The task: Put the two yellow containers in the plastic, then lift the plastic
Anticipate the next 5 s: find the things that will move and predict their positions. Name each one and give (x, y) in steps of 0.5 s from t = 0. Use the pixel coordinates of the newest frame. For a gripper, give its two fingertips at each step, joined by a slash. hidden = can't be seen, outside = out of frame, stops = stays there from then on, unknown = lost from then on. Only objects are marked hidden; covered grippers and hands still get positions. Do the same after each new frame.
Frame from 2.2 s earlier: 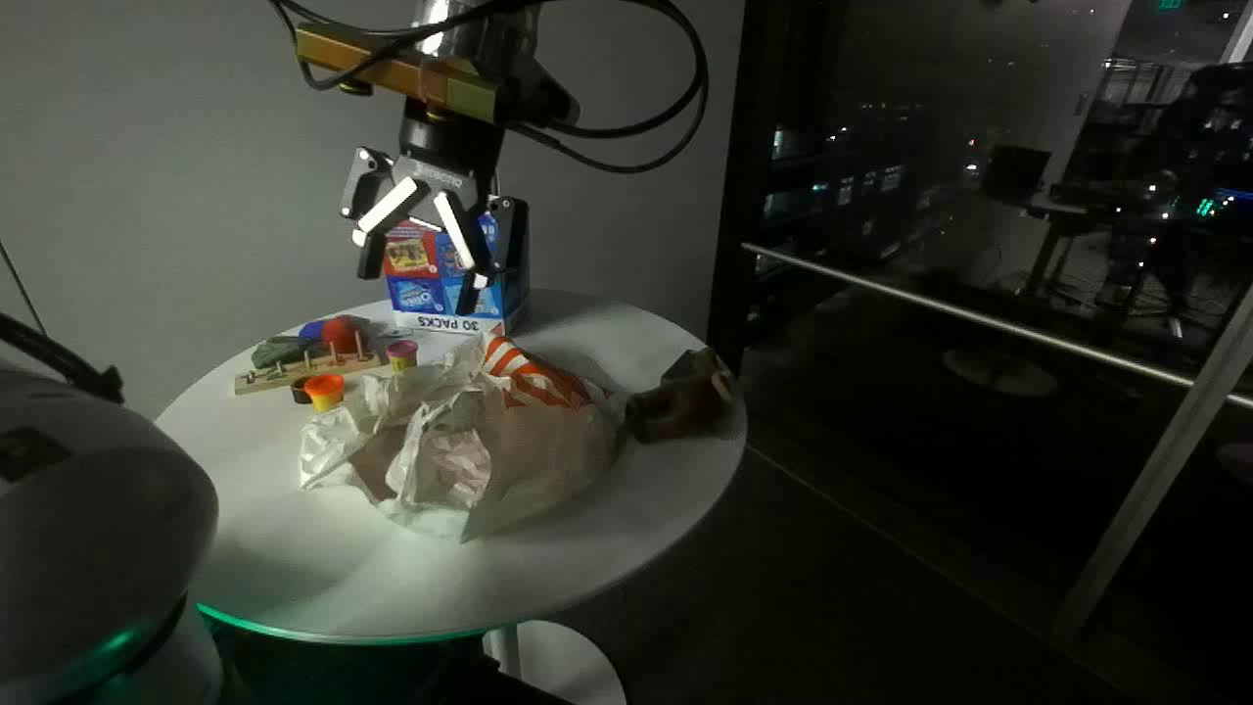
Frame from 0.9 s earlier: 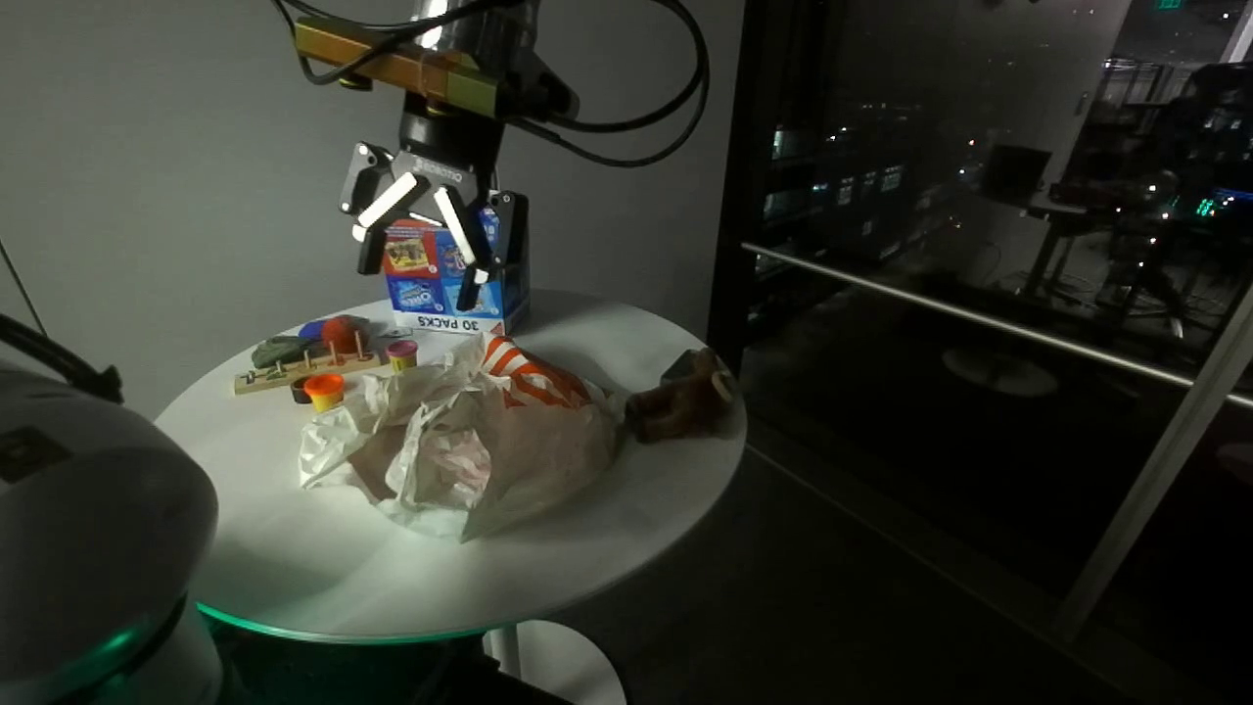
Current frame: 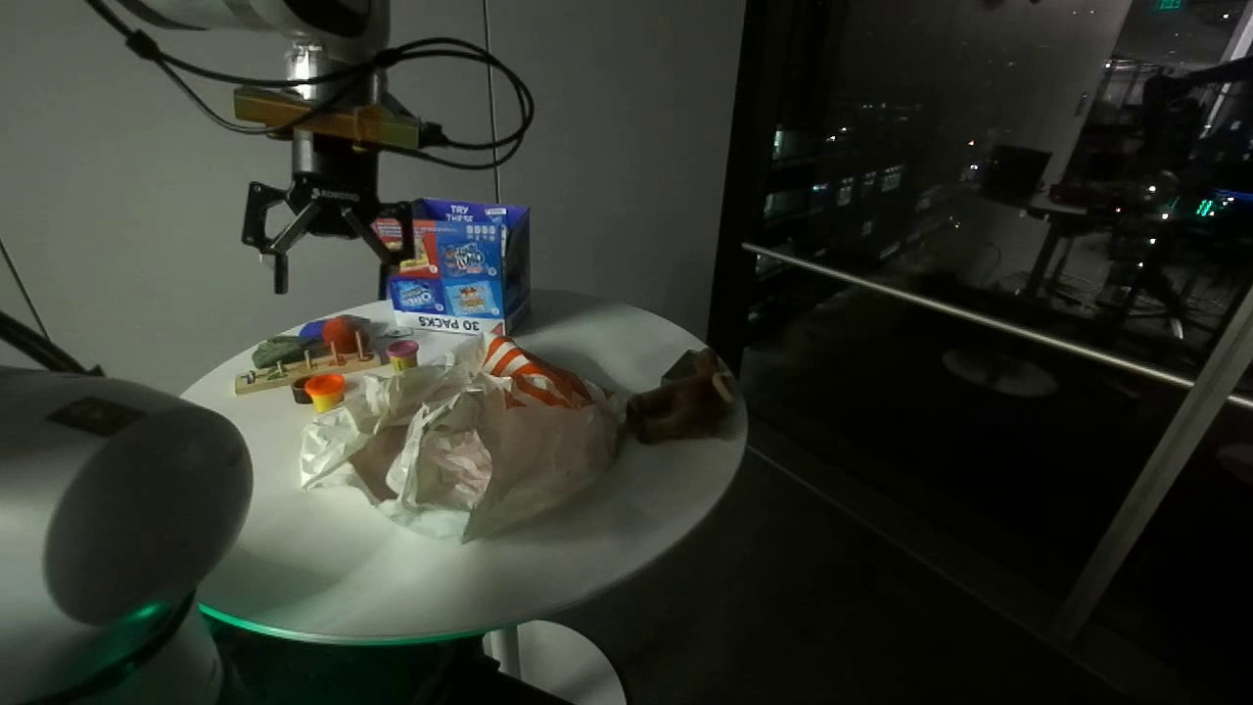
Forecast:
yellow container with orange lid: (325, 394) (325, 394) (325, 394) (326, 394) (326, 394) (330, 389) (348, 368) (374, 337) (409, 326) (435, 373) (452, 412)
gripper: (385, 299)/(292, 294) (361, 338)/(278, 333) (336, 377)/(258, 381) (341, 368)/(272, 385) (353, 383)/(290, 402) (363, 386)/(315, 403) (368, 382)/(338, 393) (392, 335)/(360, 342) (446, 317)/(412, 321) (447, 390)/(411, 390) (468, 435)/(431, 433)

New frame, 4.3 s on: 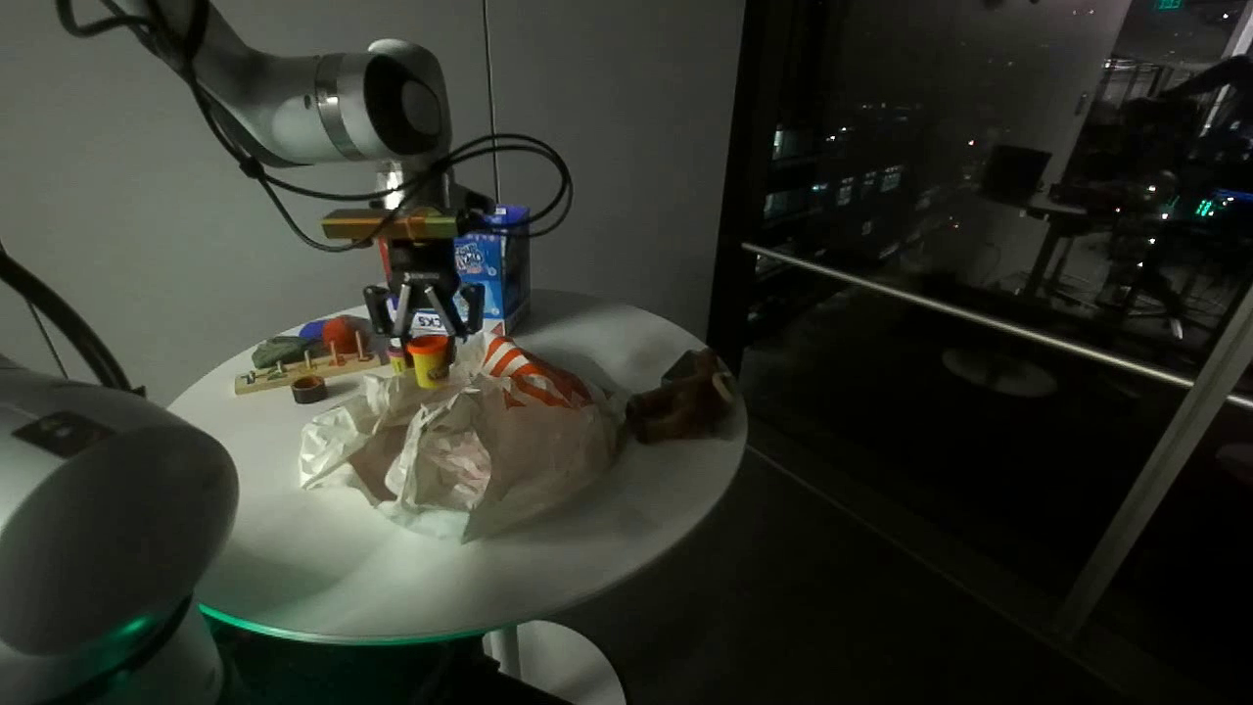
yellow container with orange lid: (429, 360) (446, 399) (464, 437) (456, 448) stops
gripper: (453, 367)/(417, 368) (457, 420)/(422, 419) (489, 439)/(430, 435) (472, 358)/(404, 359) (418, 315)/(348, 325) (396, 331)/(329, 344) (392, 334)/(328, 349) (408, 327)/(354, 346) (420, 328)/(372, 345) (432, 346)/(384, 360) (417, 354)/(390, 361)

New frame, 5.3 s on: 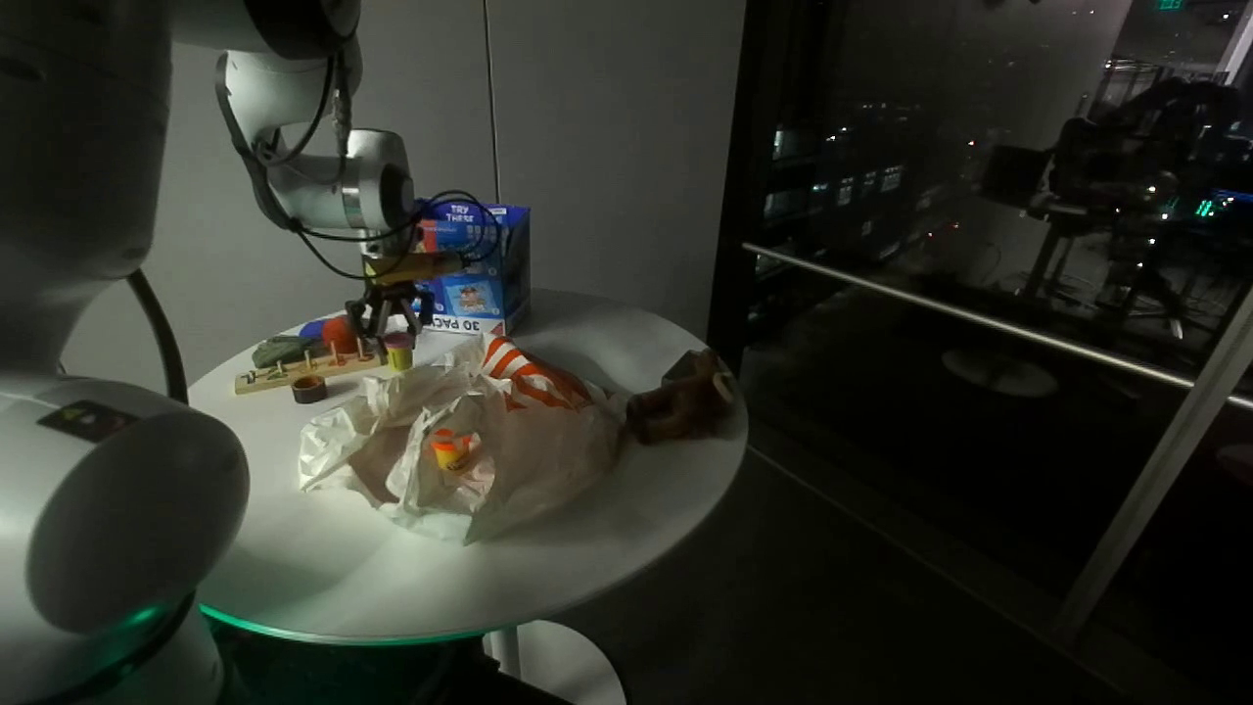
yellow container with purple lid: (399, 351) (398, 325) (401, 323) (409, 358) (417, 392) (417, 415) (414, 428) stops
gripper: (412, 349)/(386, 356) (412, 310)/(384, 317) (421, 315)/(389, 323) (441, 357)/(407, 362) (445, 396)/(411, 395) (440, 425)/(406, 422) (460, 391)/(398, 388) (422, 360)/(358, 352) (412, 345)/(345, 338) (388, 318)/(315, 313) (358, 345)/(280, 335)

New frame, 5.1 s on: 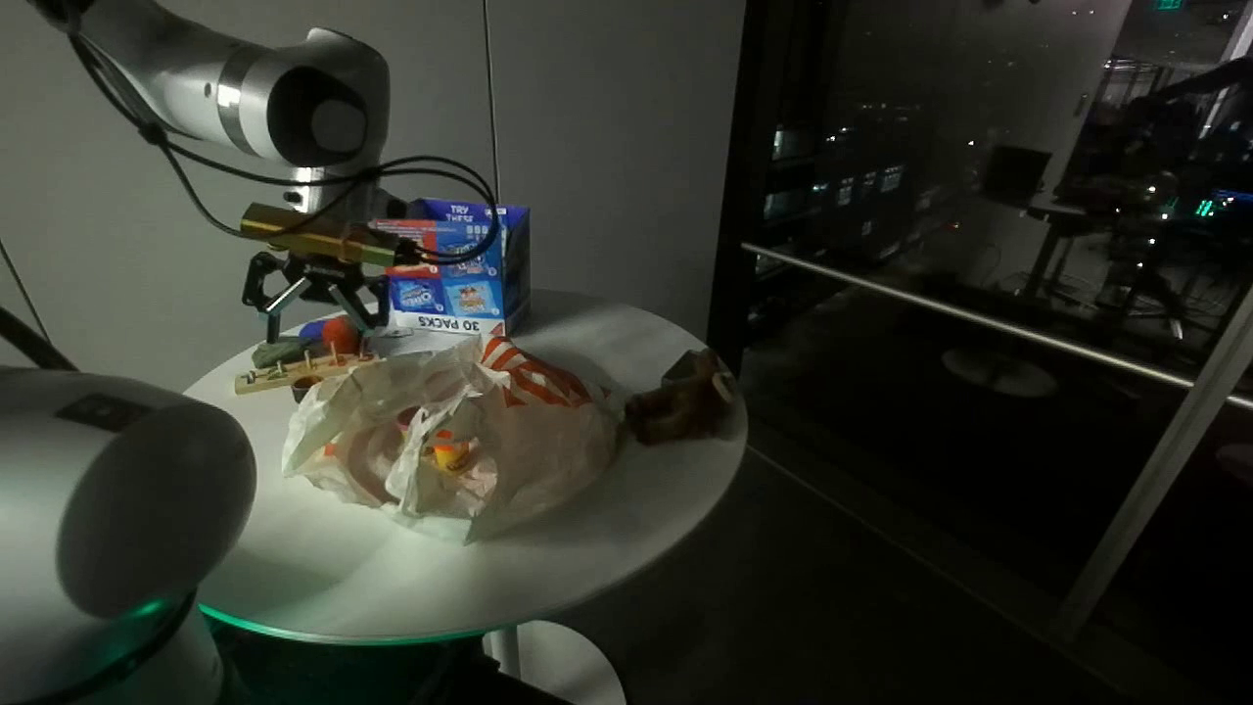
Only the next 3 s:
gripper: (358, 352)/(280, 343) (391, 399)/(319, 400) (381, 400)/(345, 401) (368, 387)/(365, 387) (384, 355)/(380, 356) (399, 282)/(395, 284) (408, 253)/(402, 257)

